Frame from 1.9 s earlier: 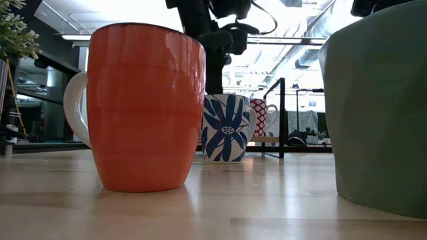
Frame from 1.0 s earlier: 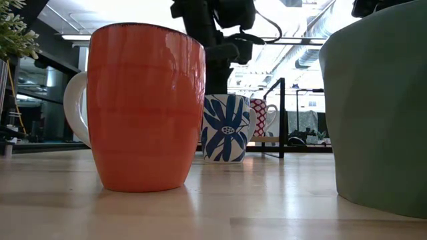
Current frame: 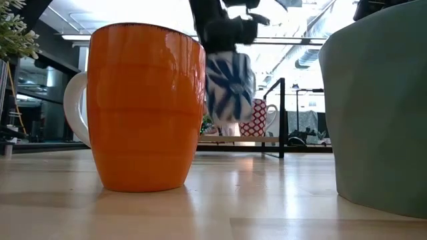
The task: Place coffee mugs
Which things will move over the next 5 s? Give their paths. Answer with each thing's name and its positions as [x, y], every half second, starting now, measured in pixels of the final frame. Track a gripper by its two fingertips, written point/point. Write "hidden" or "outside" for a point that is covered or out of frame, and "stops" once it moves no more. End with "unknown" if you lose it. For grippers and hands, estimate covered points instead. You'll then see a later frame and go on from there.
blue floral mug: [229, 88] [204, 91] [211, 103] [213, 113] [213, 115] [213, 115] [213, 115] [213, 115] [220, 116] stops
left gripper: [220, 84]/[216, 83] [200, 89]/[197, 88] [205, 101]/[203, 100] [207, 111]/[204, 109] [208, 111]/[203, 110] [211, 90]/[204, 88] [198, 82]/[196, 81] [204, 100]/[202, 99] [208, 103]/[206, 102] [212, 102]/[210, 101] [224, 102]/[222, 101]

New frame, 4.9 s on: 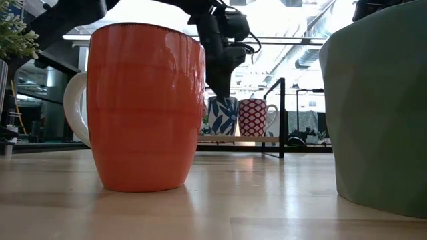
red and white mug: hidden hidden hidden hidden hidden hidden hidden hidden hidden [303, 54] [285, 63]
left gripper: [225, 101]/[223, 101] [222, 105]/[220, 105] [207, 74]/[204, 73] [199, 55]/[195, 53] outside [90, 48]/[84, 42] [82, 65]/[77, 61] [79, 76]/[73, 72] [79, 76]/[73, 72] [79, 75]/[74, 71] [81, 71]/[75, 68]
right gripper: [383, 89]/[390, 89] [383, 89]/[390, 89] [383, 89]/[390, 89] [383, 87]/[390, 87] [386, 80]/[393, 80] [386, 70]/[396, 70] [379, 82]/[391, 82] [377, 101]/[386, 101] [375, 105]/[380, 105] [335, 69]/[339, 69] [290, 55]/[294, 56]

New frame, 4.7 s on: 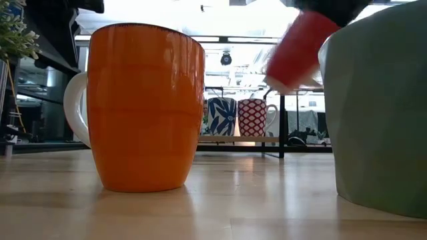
red and white mug: [303, 54] [274, 69] [245, 83] [238, 98] [240, 105] [241, 108] [241, 110] stops
left gripper: [79, 74]/[74, 70] [81, 70]/[76, 66] [83, 65]/[78, 62] [84, 63]/[79, 60] [86, 62]/[81, 59] stops
right gripper: [309, 45]/[313, 47] [277, 61]/[281, 62] [246, 78]/[249, 78] [239, 93]/[241, 93] [242, 100]/[244, 100] [242, 104]/[245, 104] [242, 106]/[245, 106] stops

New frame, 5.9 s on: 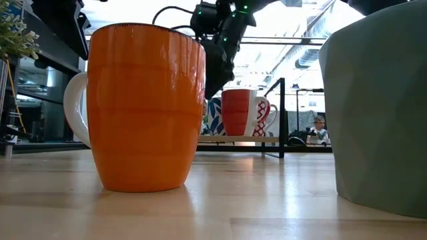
red and white mug: [242, 113] [245, 112] [250, 112] [252, 112] [254, 112] stops
left gripper: [88, 61]/[83, 58] [88, 61]/[83, 58] [88, 61]/[83, 58] [89, 60]/[84, 57] [91, 59]/[86, 56] [92, 58]/[88, 55] [93, 57]/[89, 55] [110, 52]/[102, 49] [173, 51]/[165, 45] [162, 50]/[157, 51] [150, 62]/[153, 65]
right gripper: [207, 99]/[209, 99] [215, 102]/[217, 101] [221, 103]/[223, 102] [223, 104]/[225, 103] [224, 105]/[226, 104] [225, 106]/[227, 106] [208, 93]/[211, 92] [251, 49]/[268, 51] [347, 60]/[359, 60] [364, 58]/[376, 58] [374, 61]/[386, 61]

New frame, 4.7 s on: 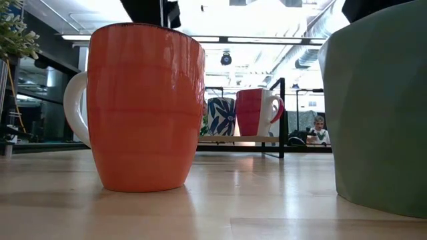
orange and white mug: [142, 107] [143, 107] [140, 107] [162, 81] [176, 95] [181, 111] [182, 114] stops
left gripper: [157, 49]/[153, 53] [145, 71]/[152, 73] [141, 88]/[144, 88] [163, 70]/[165, 70] [174, 89]/[176, 89] [178, 106]/[180, 106] [178, 110]/[180, 110] [179, 105]/[182, 104] [186, 82]/[184, 81] [185, 90]/[183, 89] [187, 94]/[185, 94]
right gripper: [370, 57]/[382, 57] [377, 63]/[389, 63] [384, 80]/[394, 80] stops

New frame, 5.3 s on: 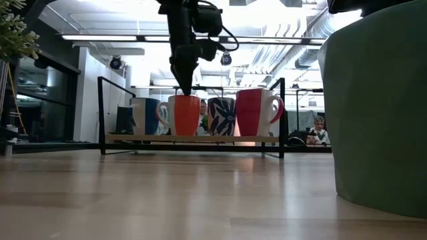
gray mug: hidden hidden hidden hidden hidden hidden hidden [343, 128] [301, 119] [248, 107] [206, 97]
left gripper: [188, 97]/[186, 96] [181, 90]/[179, 89] [156, 56]/[152, 56] [153, 59]/[149, 58] [161, 64]/[156, 63] [162, 64]/[157, 63] [147, 57]/[143, 56] [129, 48]/[124, 47] [108, 53]/[103, 51] [86, 60]/[81, 58] [69, 66]/[64, 63]
right gripper: [382, 79]/[393, 79] [388, 78]/[399, 78] [410, 73]/[421, 73] outside outside outside outside [348, 117]/[352, 117] [306, 110]/[309, 110] [253, 100]/[256, 100] [211, 93]/[214, 93]

